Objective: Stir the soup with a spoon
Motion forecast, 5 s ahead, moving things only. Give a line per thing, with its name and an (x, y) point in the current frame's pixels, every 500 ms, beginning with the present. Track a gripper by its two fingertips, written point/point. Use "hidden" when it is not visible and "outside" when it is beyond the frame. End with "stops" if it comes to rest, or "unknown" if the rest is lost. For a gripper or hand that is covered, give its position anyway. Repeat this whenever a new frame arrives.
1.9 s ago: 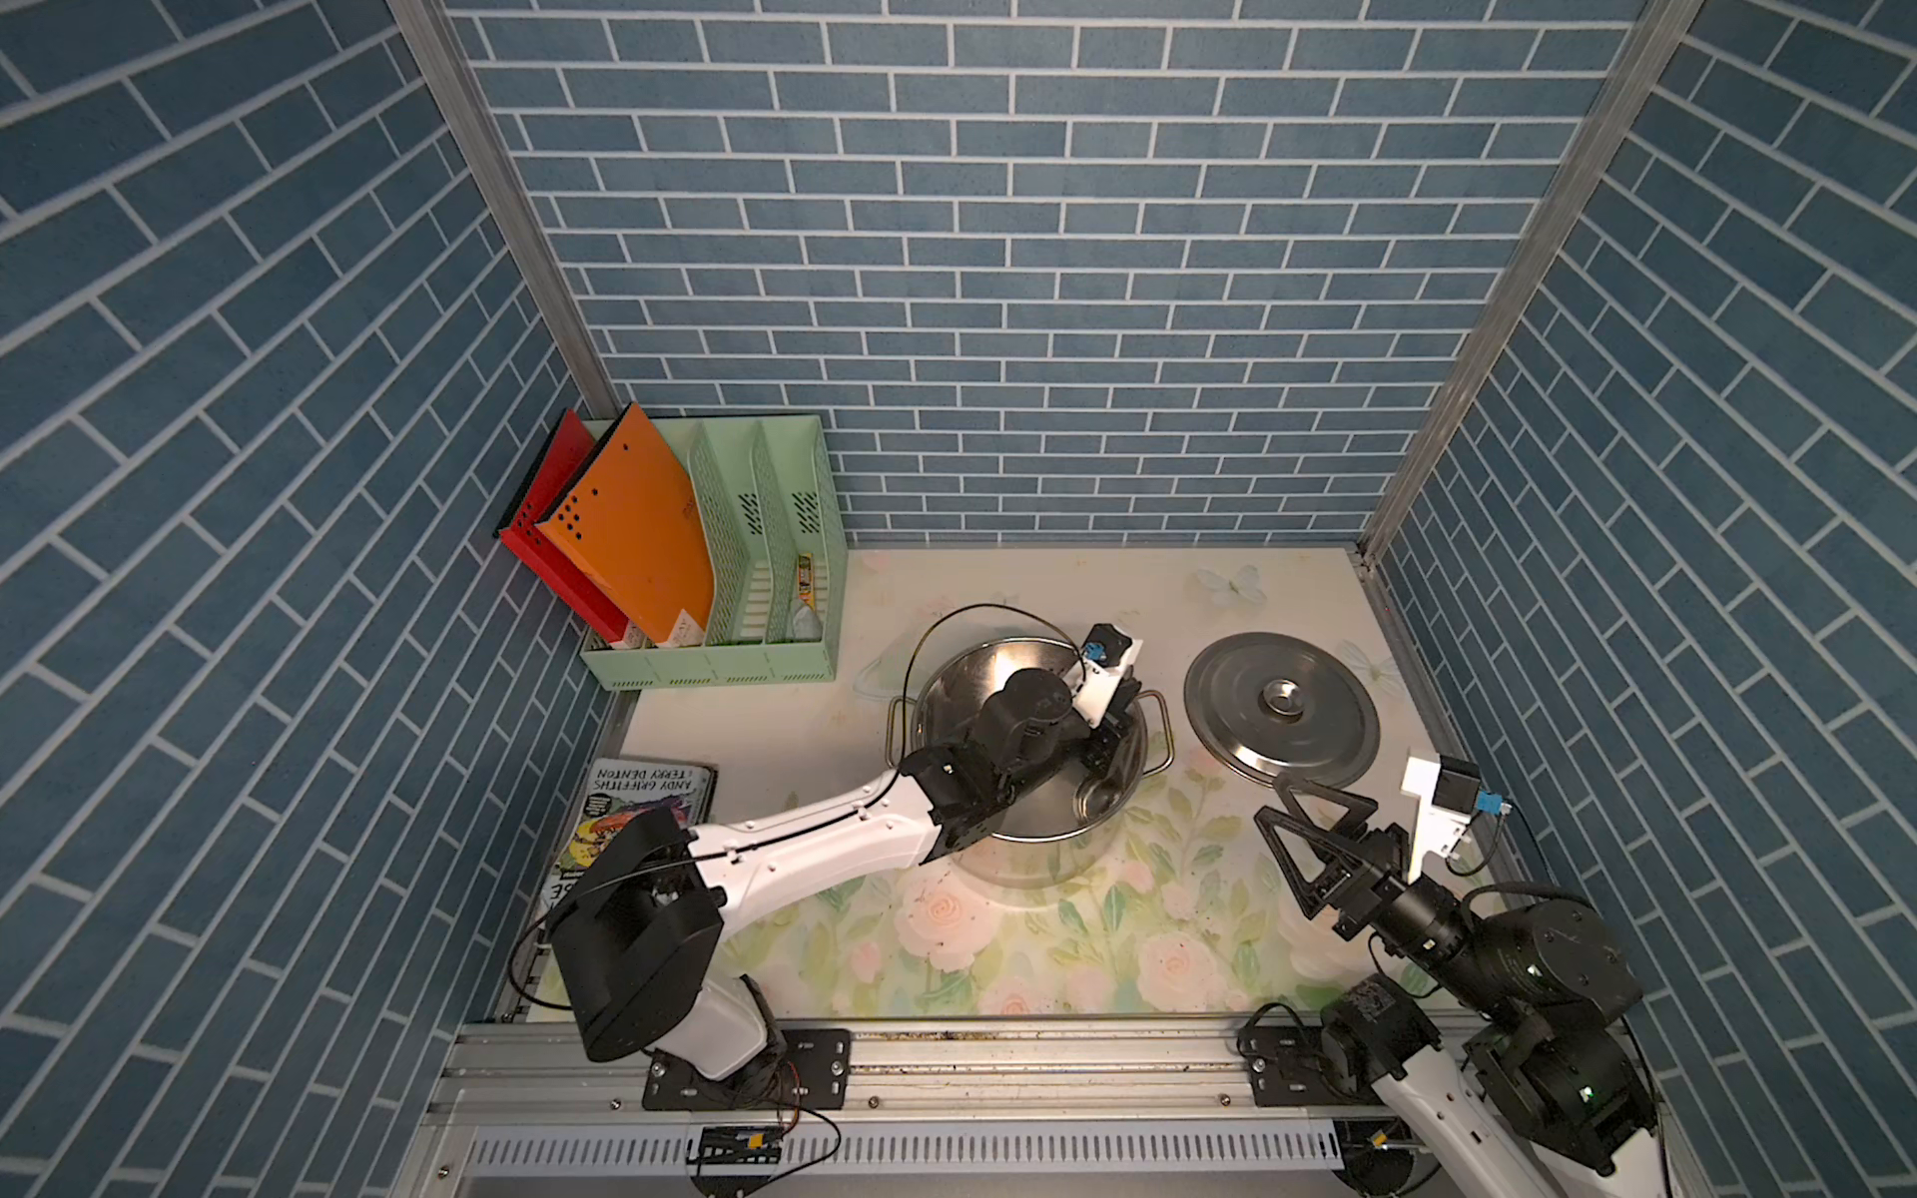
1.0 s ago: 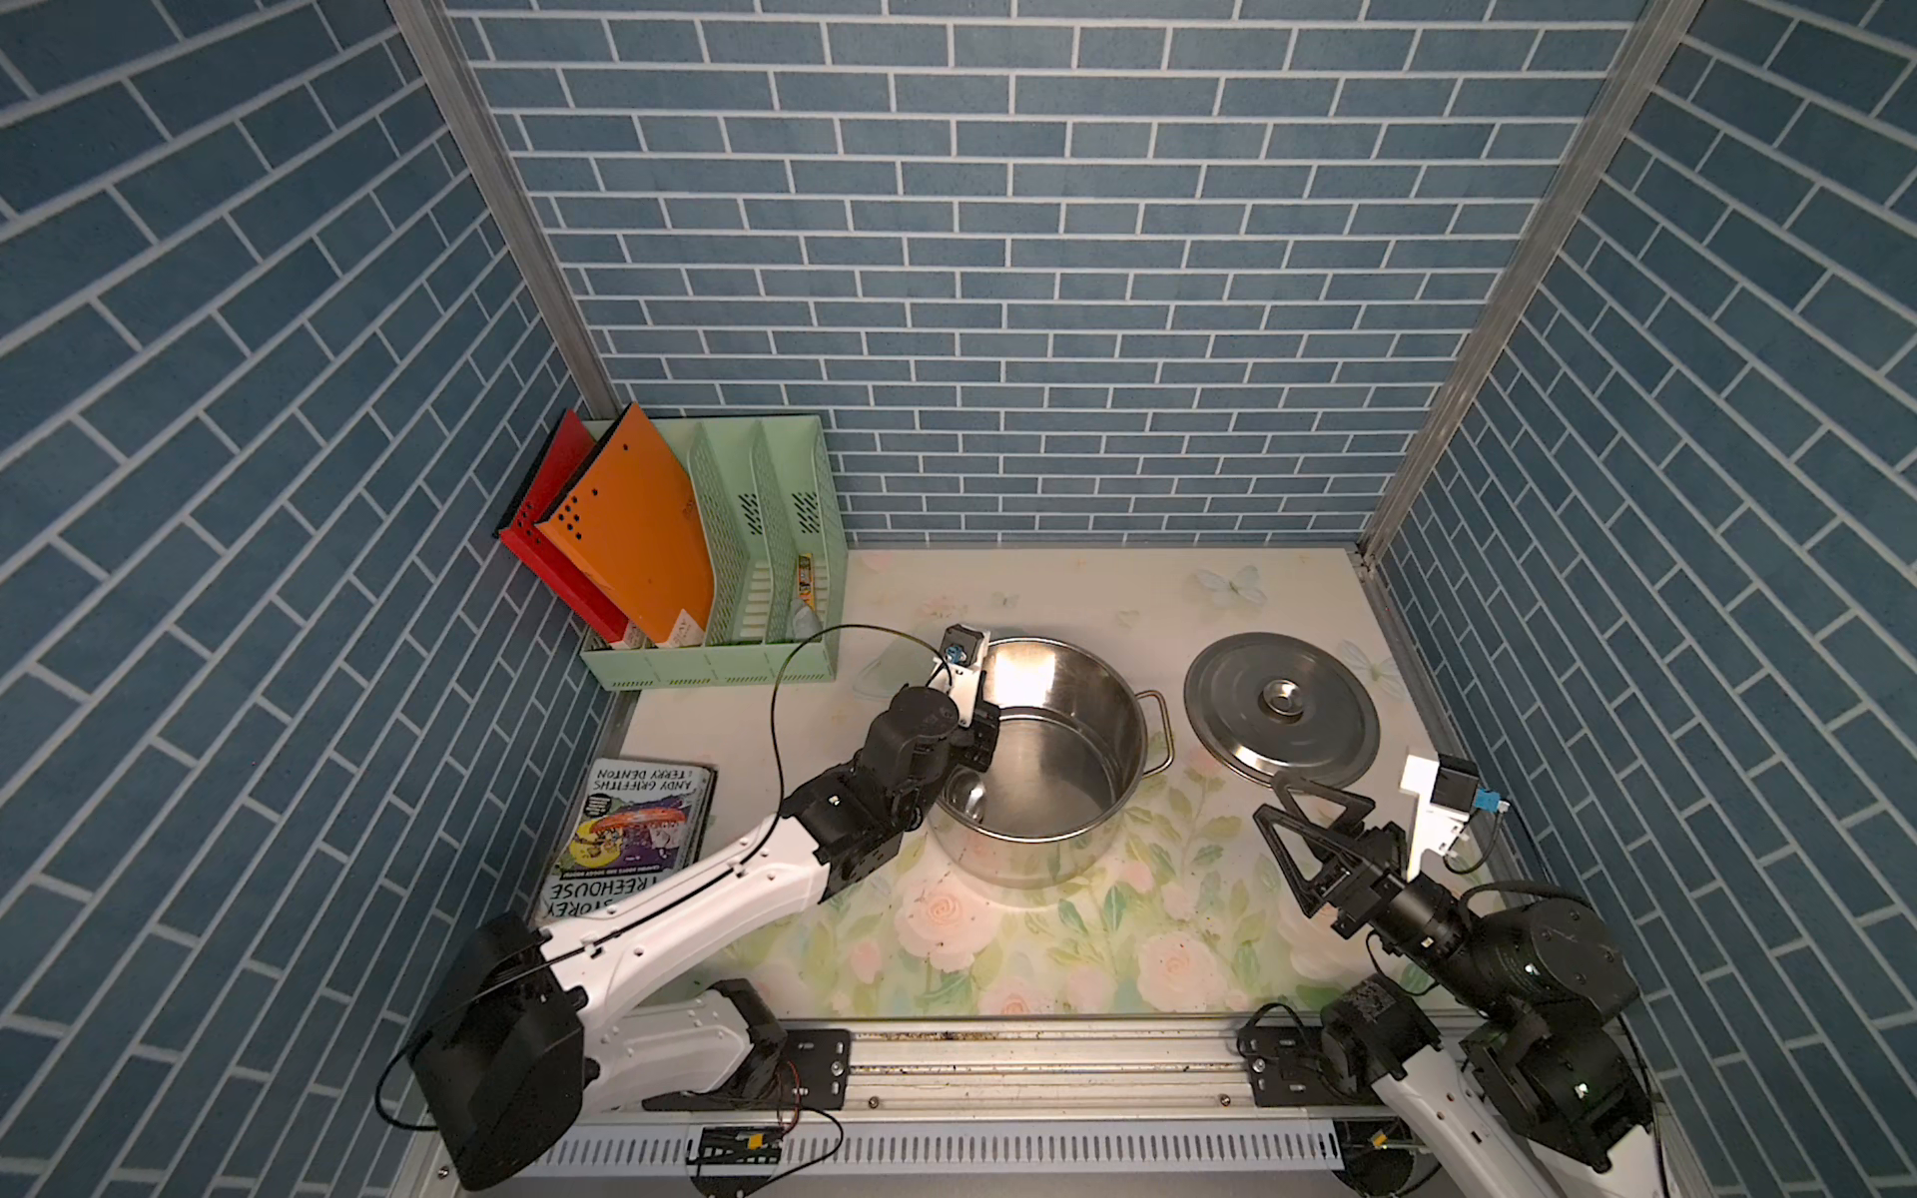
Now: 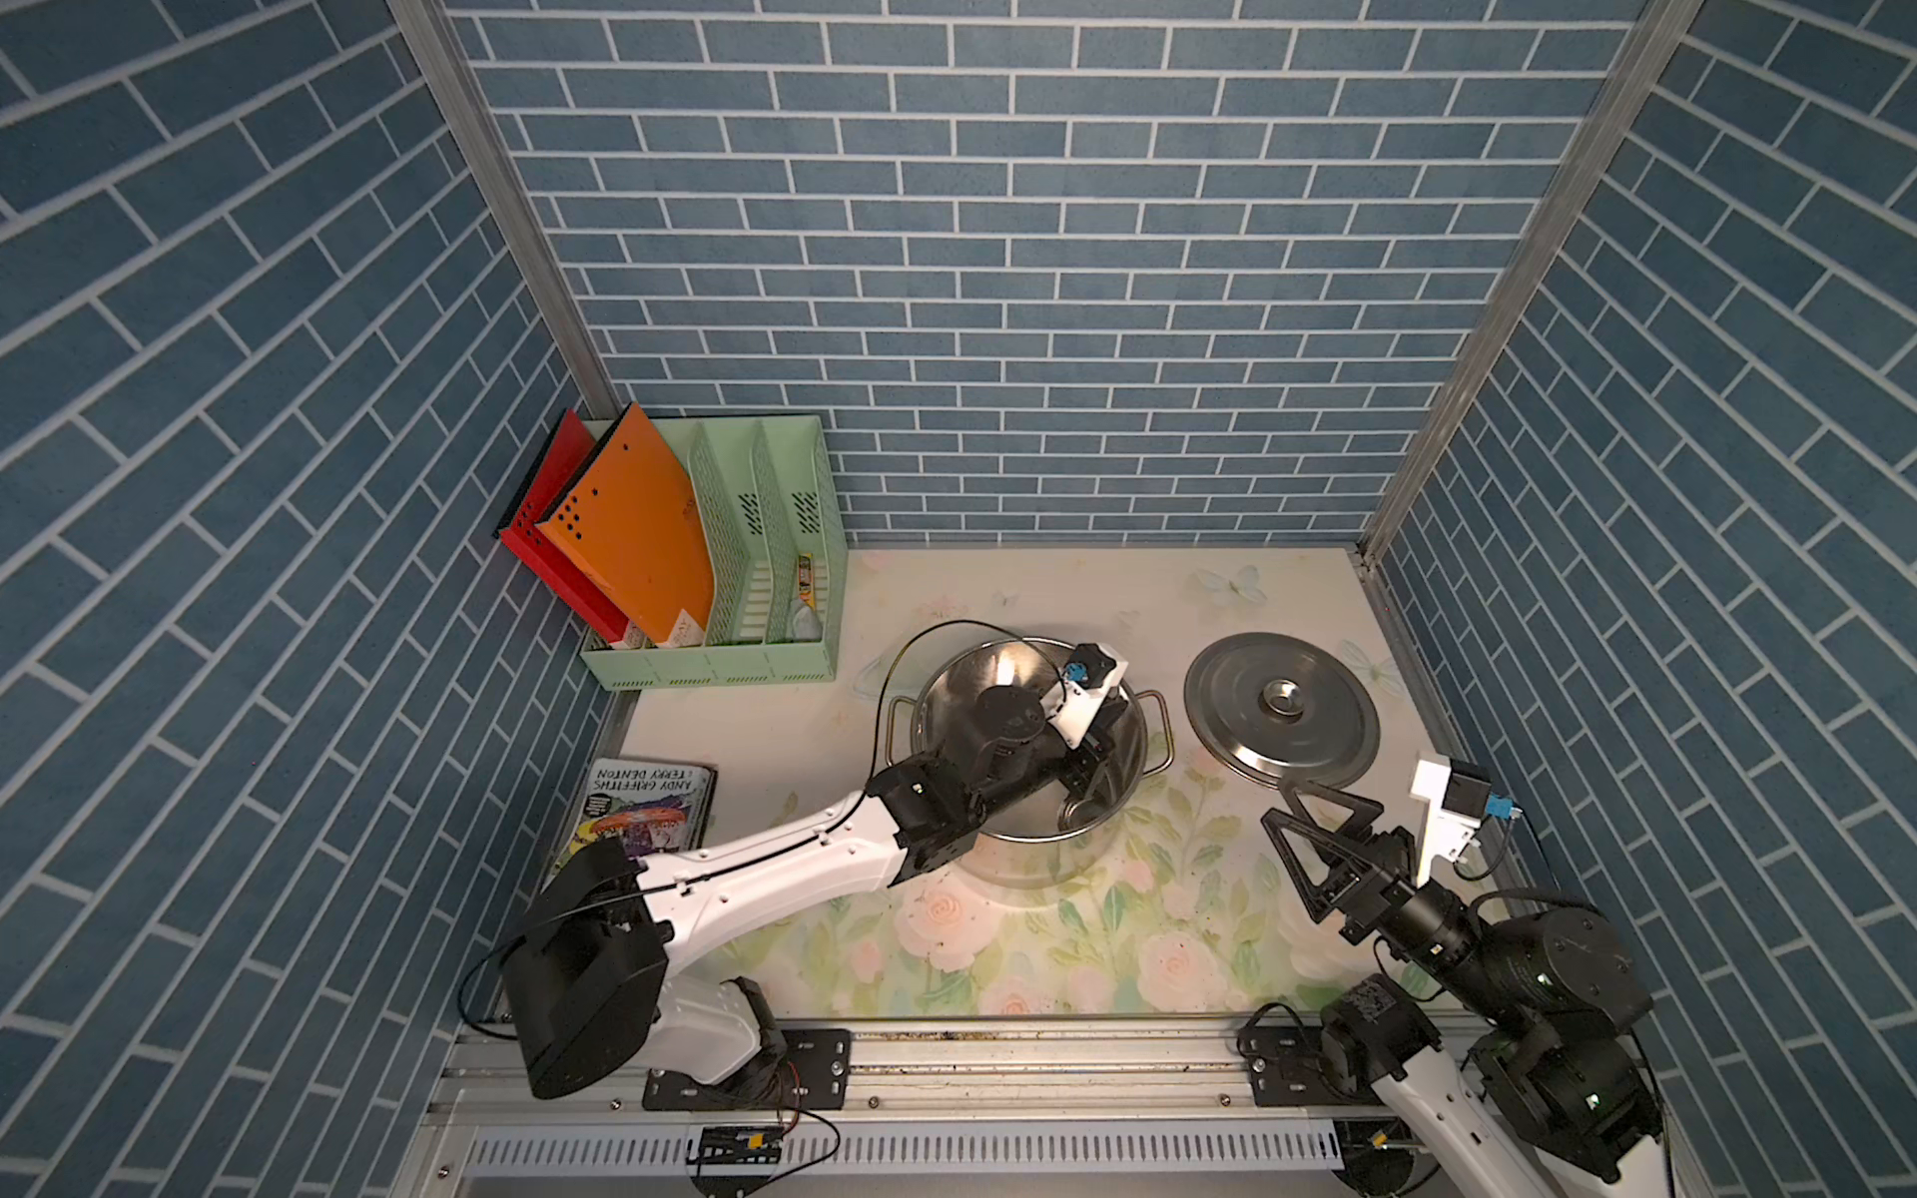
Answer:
steel ladle: (1078, 791) (1001, 803) (1017, 761) (1077, 772) (1021, 800) (1012, 769) (1071, 752) (1061, 797) (988, 796) (1023, 746) (1087, 755)
robot's left gripper: (1120, 700)/(1123, 704) (1020, 715)/(1024, 718) (1042, 657)/(1046, 659) (1120, 683)/(1123, 686) (1052, 723)/(1056, 726) (1034, 661)/(1038, 663) (1127, 655)/(1131, 658) (1113, 730)/(1116, 734) (1012, 701)/(1016, 703) (1053, 642)/(1056, 645) (1121, 663)/(1124, 666)

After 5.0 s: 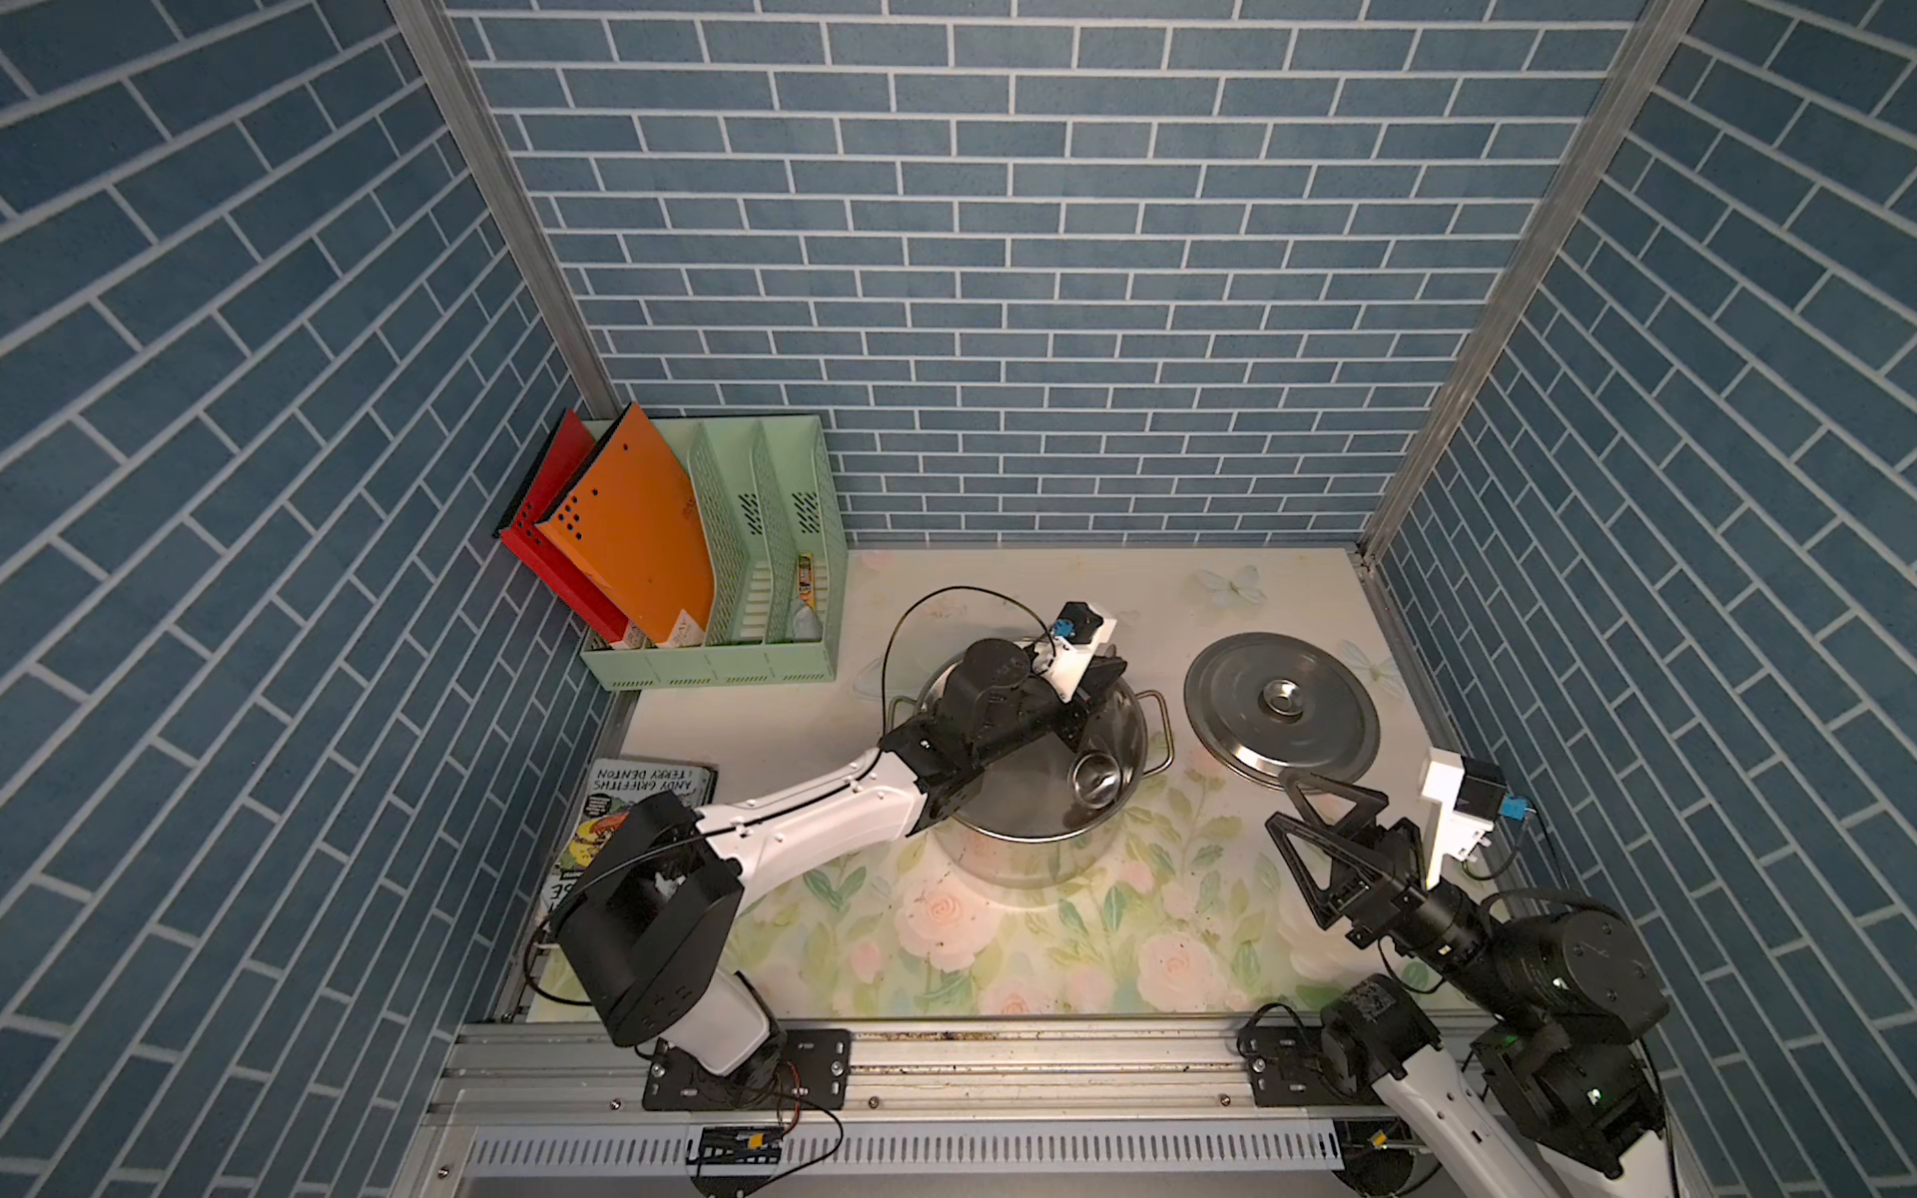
steel ladle: (1087, 755) (1048, 797) (982, 785) (1029, 744) (1092, 764) (1039, 794) (995, 770) (1035, 719) (1090, 761) (1034, 801) (956, 779)
robot's left gripper: (1121, 663)/(1124, 666) (1084, 717)/(1087, 721) (1002, 688)/(1006, 690) (1057, 643)/(1061, 645) (1142, 674)/(1146, 677) (1087, 713)/(1091, 716) (976, 673)/(980, 675) (1063, 613)/(1067, 615) (1140, 670)/(1143, 674) (1074, 722)/(1078, 726) (969, 683)/(973, 685)

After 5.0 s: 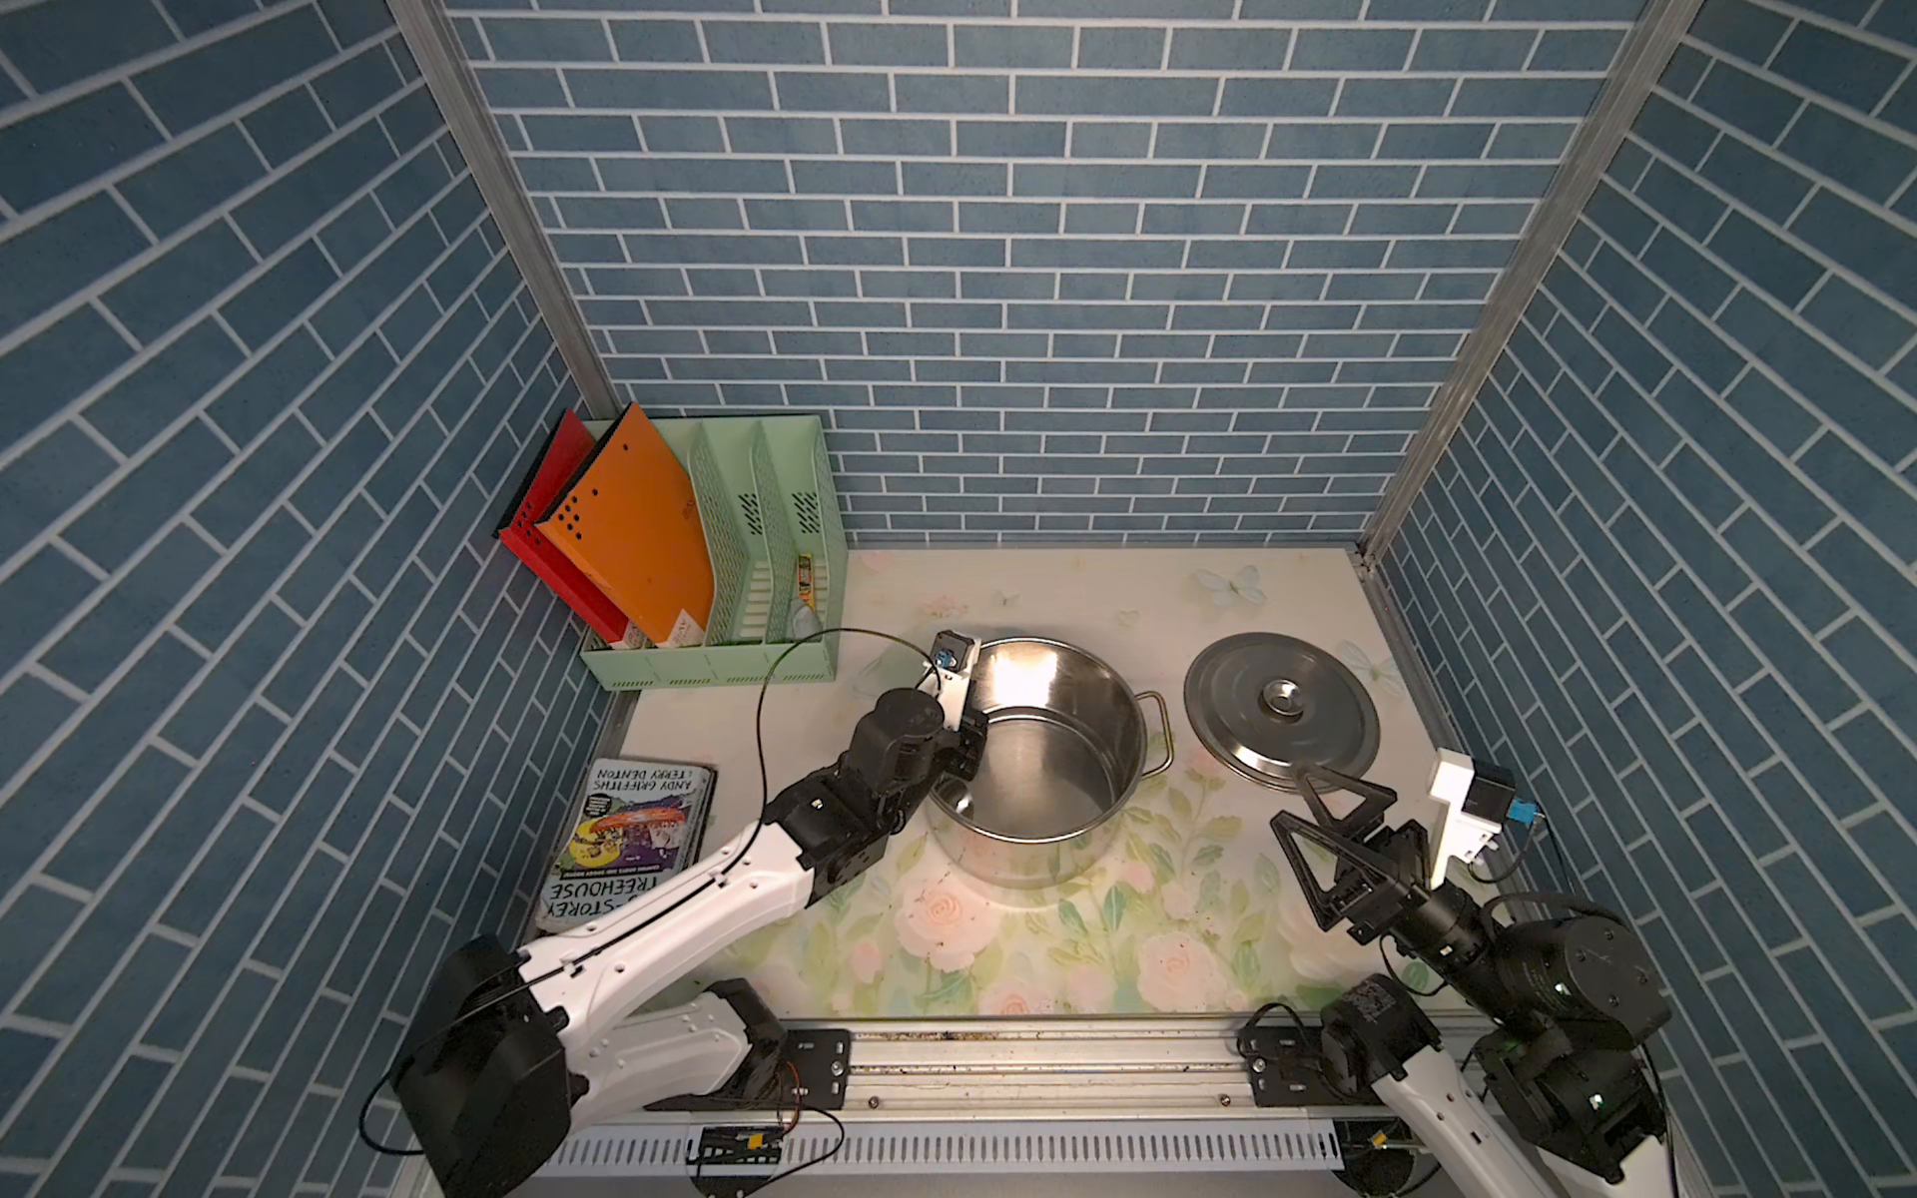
steel ladle: (955, 779) (1027, 737) (1054, 782) (997, 806) (982, 770) (1027, 734) (1016, 694) (990, 683) (1055, 730) (1064, 760) (1073, 780)
robot's left gripper: (969, 683)/(973, 685) (1052, 637)/(1056, 639) (1100, 692)/(1104, 695) (1026, 725)/(1030, 728) (1004, 668)/(1008, 671) (1046, 633)/(1051, 636) (1039, 610)/(1043, 614) (1074, 683)/(1077, 688) (1115, 801)/(1116, 804) (1130, 865)/(1129, 867) (1133, 894)/(1132, 896)
robot's right gripper: (1275, 815)/(1291, 765) (1289, 819)/(1302, 767) (1289, 820)/(1302, 767) (1289, 820)/(1302, 768) (1296, 827)/(1308, 772) (1306, 830)/(1316, 773) (1311, 816)/(1322, 763) (1287, 770)/(1293, 748) (1227, 737)/(1229, 754) (1175, 742)/(1183, 757) (1096, 789)/(1103, 786)

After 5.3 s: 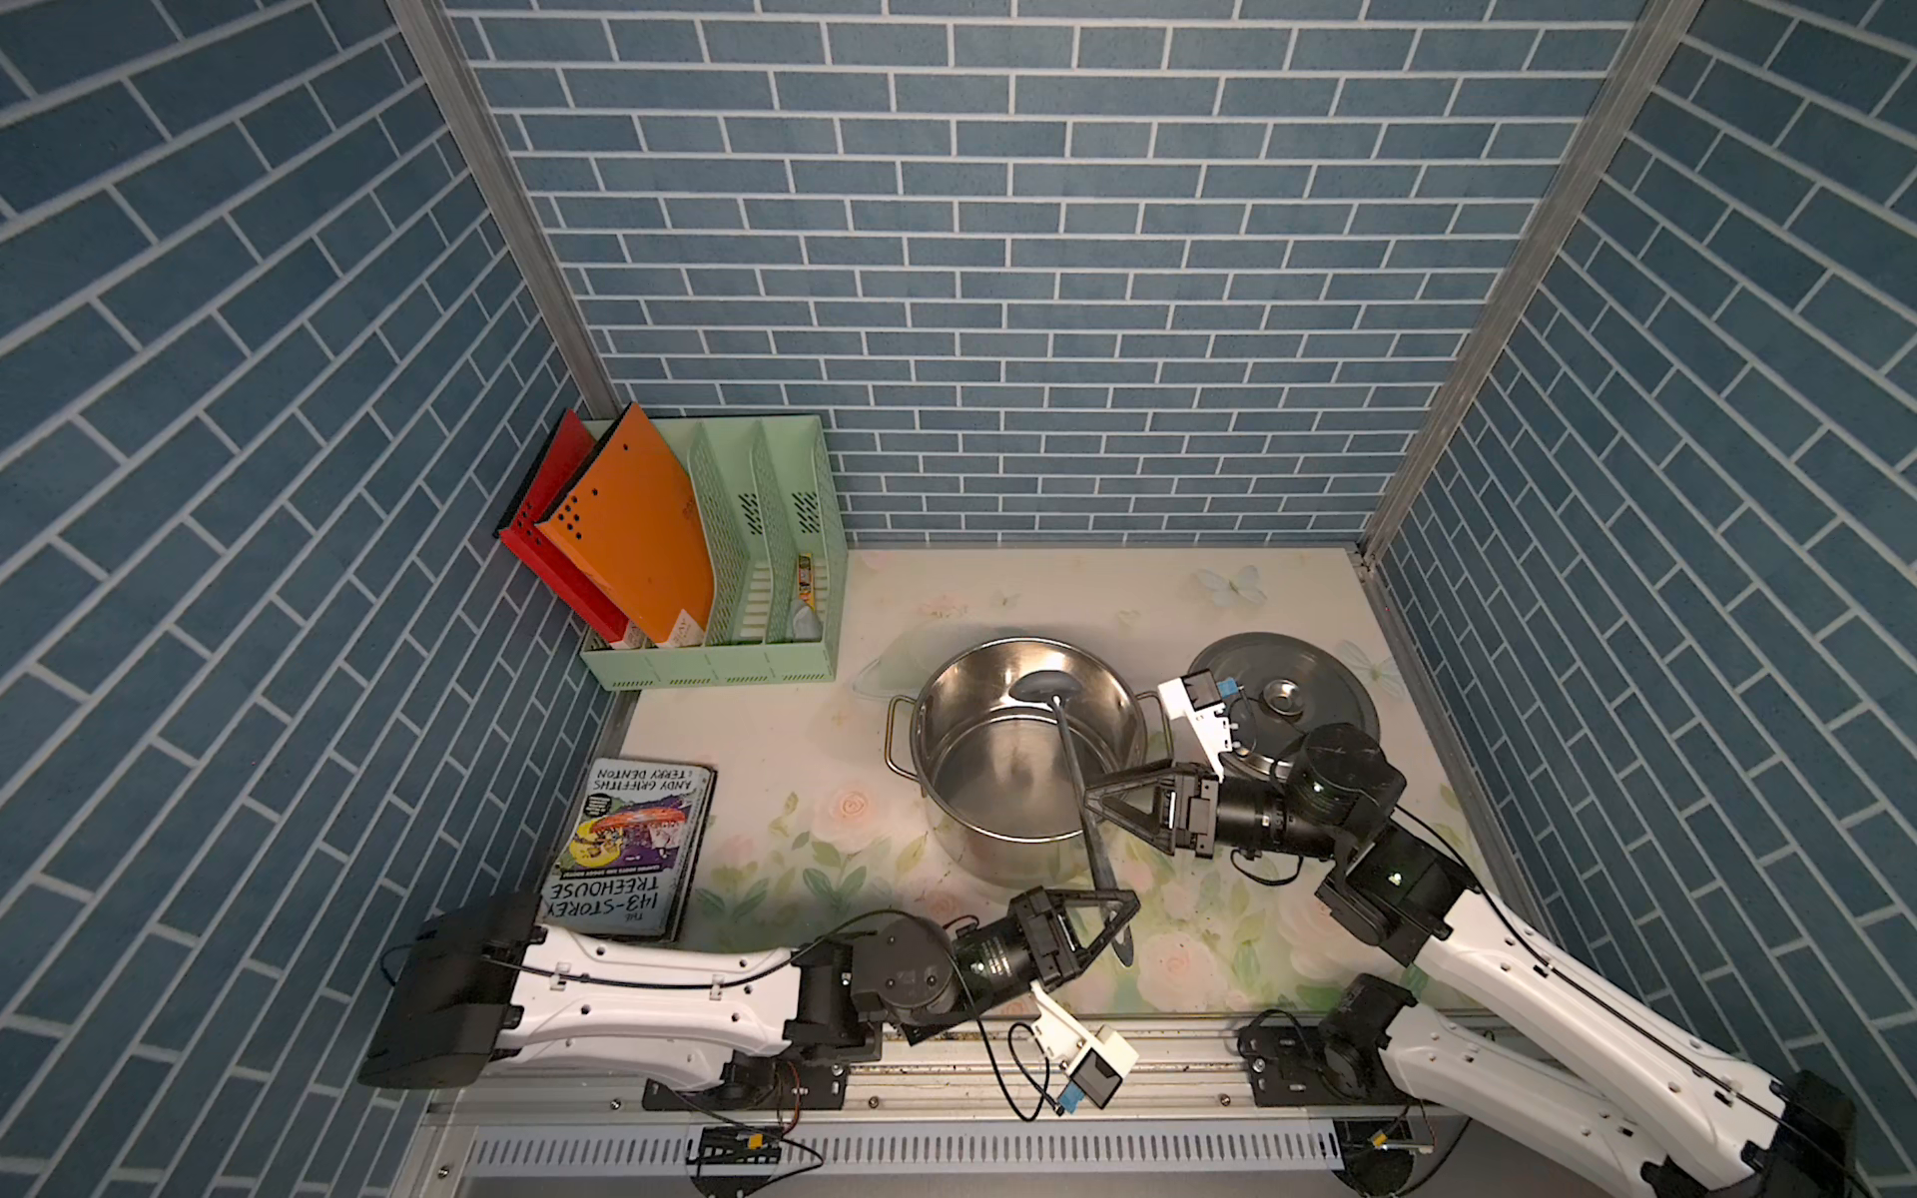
steel ladle: (1078, 788) (1076, 788) (1075, 788) (1078, 785) (1184, 710) (1234, 728) (1212, 773) (1178, 793) (1169, 799) stops
robot's left gripper: (1136, 902)/(1135, 903) (1135, 903)/(1134, 904) (1134, 903)/(1133, 904) (1133, 907)/(1130, 909) (1112, 852)/(1128, 918) (928, 689)/(1021, 733) (902, 688)/(989, 708) (890, 692)/(979, 712) (889, 692)/(979, 714) (868, 689)/(962, 706) (686, 705)/(781, 670)
robot's right gripper: (1088, 800)/(1089, 789) (1078, 806)/(1078, 800) (1077, 808)/(1077, 803) (1073, 811)/(1074, 811) (1167, 741)/(1168, 740) (1231, 739)/(1232, 739) (1210, 779)/(1211, 779) (1167, 792)/(1169, 792) (1156, 808)/(1157, 808) (1157, 801)/(1182, 803) (1231, 710)/(1303, 714)

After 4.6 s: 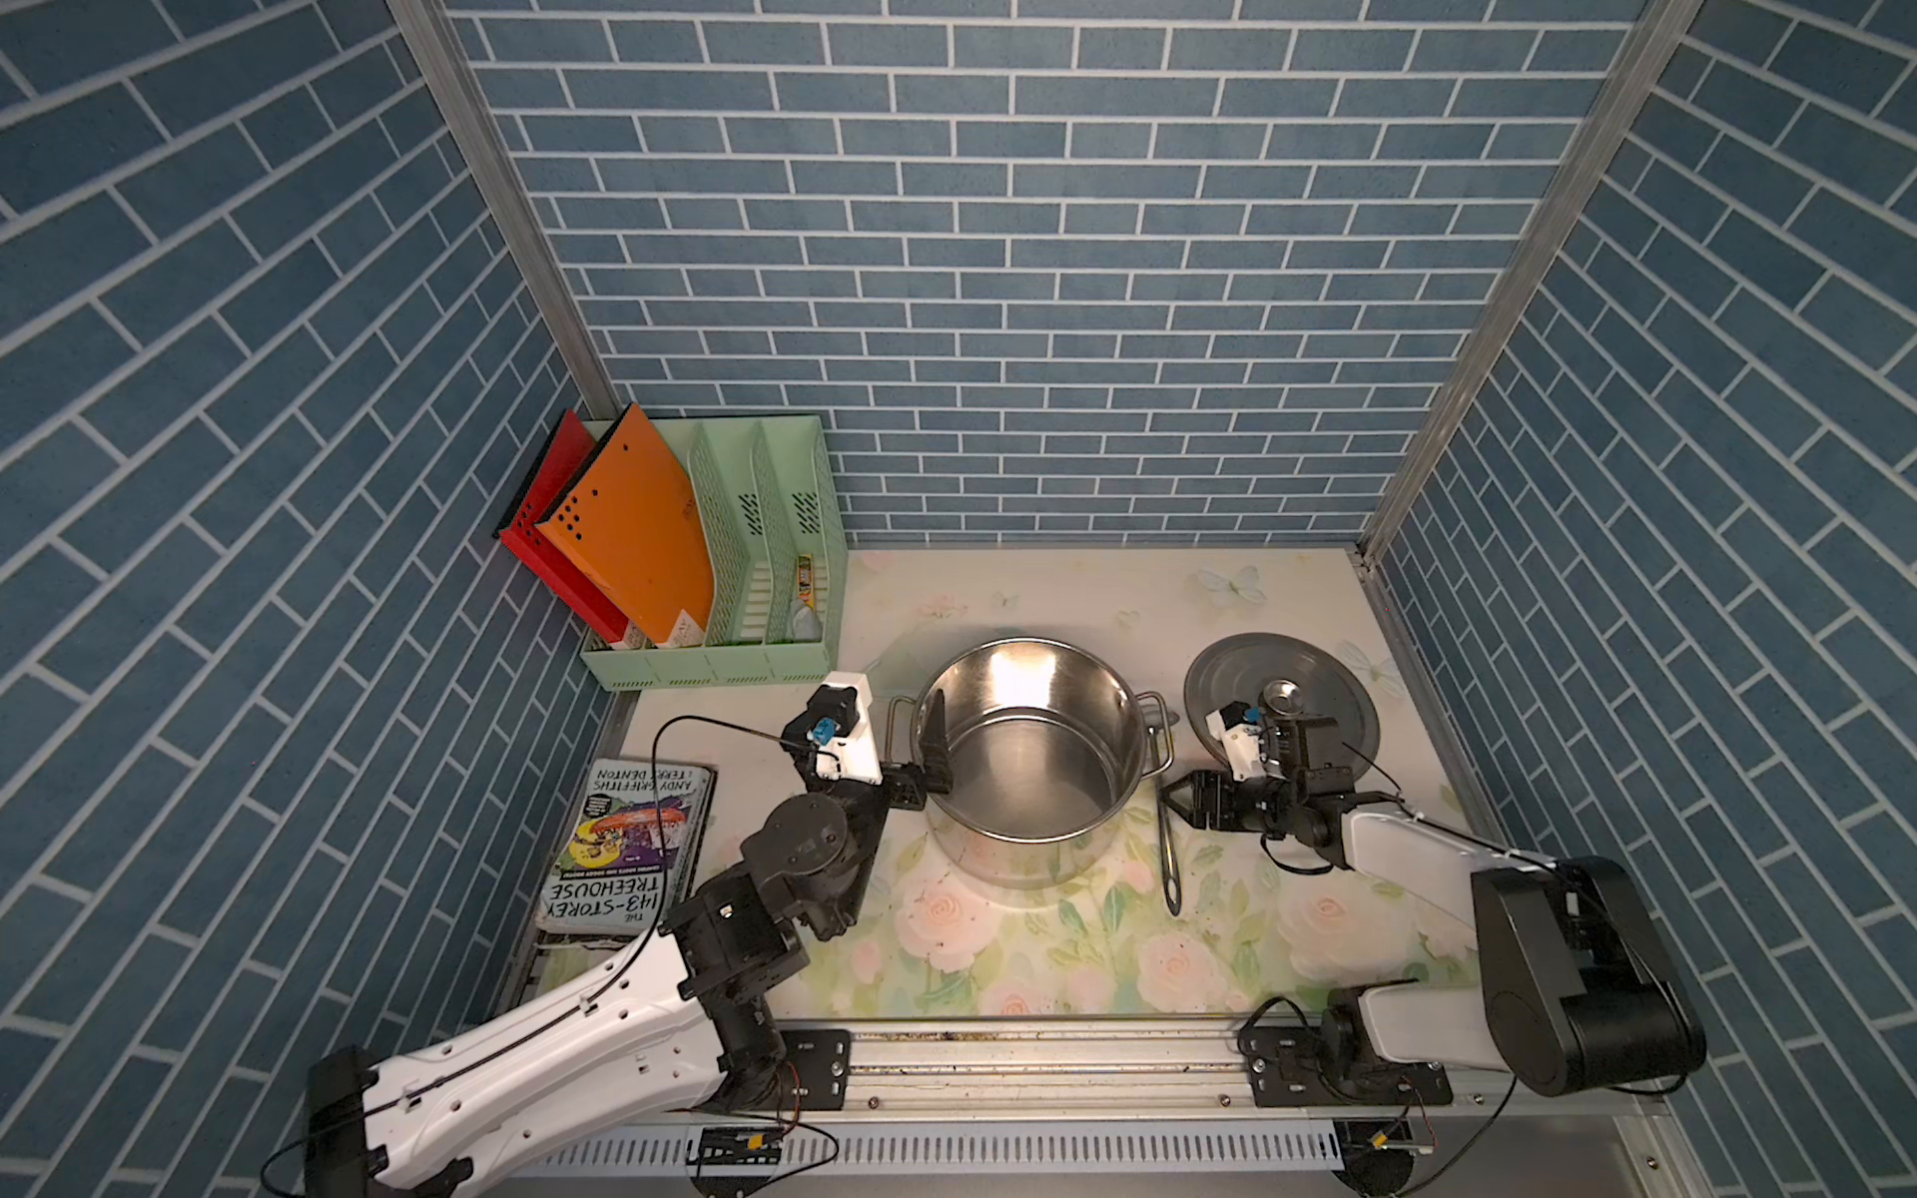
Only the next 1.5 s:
robot's left gripper: (844, 685)/(940, 694) (677, 728)/(767, 691) (704, 734)/(788, 713) (722, 728)/(802, 716)
robot's right gripper: (1162, 794)/(1194, 796) (1264, 690)/(1342, 697) (1267, 739)/(1346, 738) (1264, 696)/(1342, 696)

